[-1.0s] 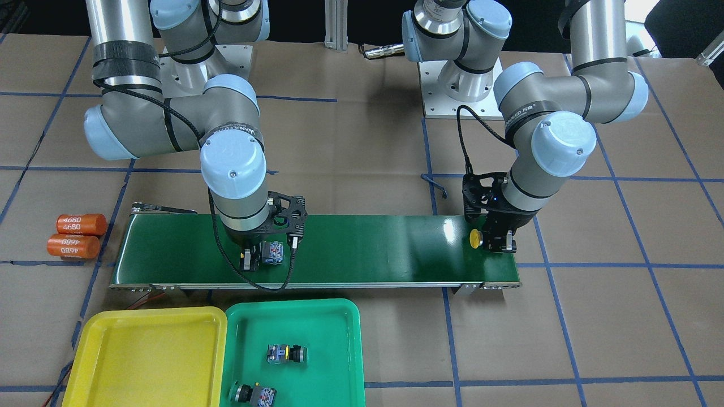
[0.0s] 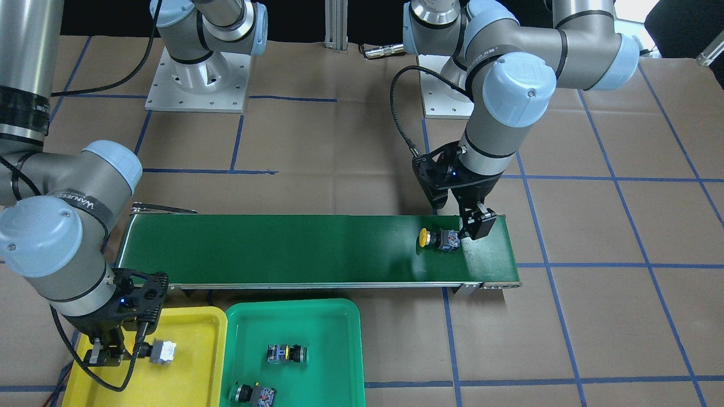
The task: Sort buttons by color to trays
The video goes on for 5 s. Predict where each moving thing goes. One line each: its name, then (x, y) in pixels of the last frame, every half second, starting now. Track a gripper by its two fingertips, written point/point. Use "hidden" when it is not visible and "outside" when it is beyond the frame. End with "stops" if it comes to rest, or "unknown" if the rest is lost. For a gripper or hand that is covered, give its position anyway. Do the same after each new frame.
yellow-capped push button: (150, 352) (142, 363) (134, 374) stops
yellow-capped push button: (439, 239) (416, 239) (393, 239) (370, 239) (347, 240) (324, 241) (297, 243) (268, 247) (239, 250) (191, 297) (134, 362)
robot's left gripper: (462, 235)/(441, 197) (462, 192)/(420, 162) (491, 156)/(435, 143) (502, 149)/(445, 149) (508, 145)/(451, 147) (516, 144)/(460, 146) stops
robot's right gripper: (133, 330)/(126, 352) (137, 301)/(118, 352) (186, 230)/(169, 279) (237, 205)/(228, 251) (282, 202)/(278, 245) (322, 218)/(320, 259) (310, 224)/(307, 262) (293, 234)/(290, 258) (265, 244)/(261, 261) (202, 271)/(198, 291) (150, 347)/(147, 370)

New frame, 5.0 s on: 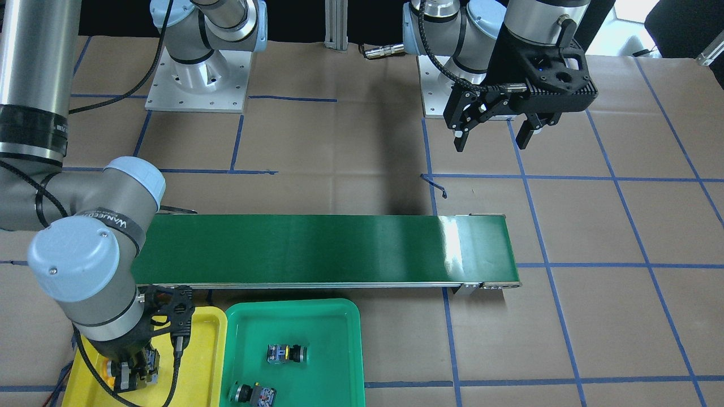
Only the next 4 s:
yellow-capped push button: (132, 364) (147, 388) (157, 406) stops
robot's right gripper: (150, 348)/(147, 371) (147, 359)/outside (138, 328)/(121, 386) (160, 264)/(107, 307) (190, 229)/(125, 243) (194, 200)/(134, 195) (189, 182)/(131, 175) (193, 178)/(136, 172) (194, 178)/(136, 172)

